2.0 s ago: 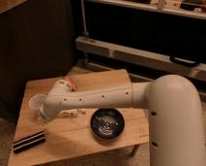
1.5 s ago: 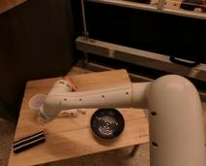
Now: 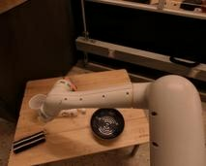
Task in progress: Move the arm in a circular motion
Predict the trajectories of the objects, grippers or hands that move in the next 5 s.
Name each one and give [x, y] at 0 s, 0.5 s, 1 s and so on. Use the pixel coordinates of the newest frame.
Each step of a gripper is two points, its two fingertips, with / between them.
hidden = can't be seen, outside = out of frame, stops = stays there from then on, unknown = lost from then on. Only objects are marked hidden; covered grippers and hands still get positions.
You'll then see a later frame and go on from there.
robot's right gripper: [42, 121]/[40, 123] [49, 103]/[48, 105] [68, 92]/[67, 94] [80, 102]/[78, 103] [64, 113]/[62, 115] [40, 111]/[39, 114] [41, 96]/[40, 98] [58, 88]/[57, 89] [80, 95]/[79, 97] [70, 111]/[69, 113] [39, 121]/[37, 123]

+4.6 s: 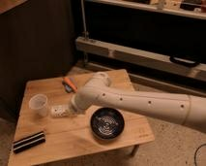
robot's right gripper: [64, 115]/[62, 117] [35, 120]/[33, 122] [34, 104]/[33, 107] [57, 89]/[55, 90] [78, 93]/[77, 94] [69, 111]/[68, 113] [37, 123]/[36, 125] [25, 112]/[24, 115] [46, 95]/[45, 97] [73, 92]/[72, 94] [75, 103]/[73, 105]

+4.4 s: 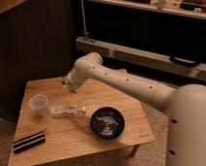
robot's right gripper: [69, 91]/[67, 93] [78, 100]/[76, 101] [58, 121]/[56, 123] [34, 132]/[32, 134] [33, 116]/[31, 118] [47, 93]/[45, 95] [67, 80]/[66, 81] [86, 85]/[85, 87] [82, 104]/[81, 105] [61, 125]/[59, 127] [29, 126]/[28, 128]

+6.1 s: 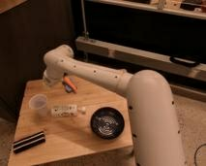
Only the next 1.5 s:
robot's right gripper: [52, 88]/[51, 89] [77, 87]/[75, 88] [87, 103]/[85, 104] [68, 123]/[65, 125]

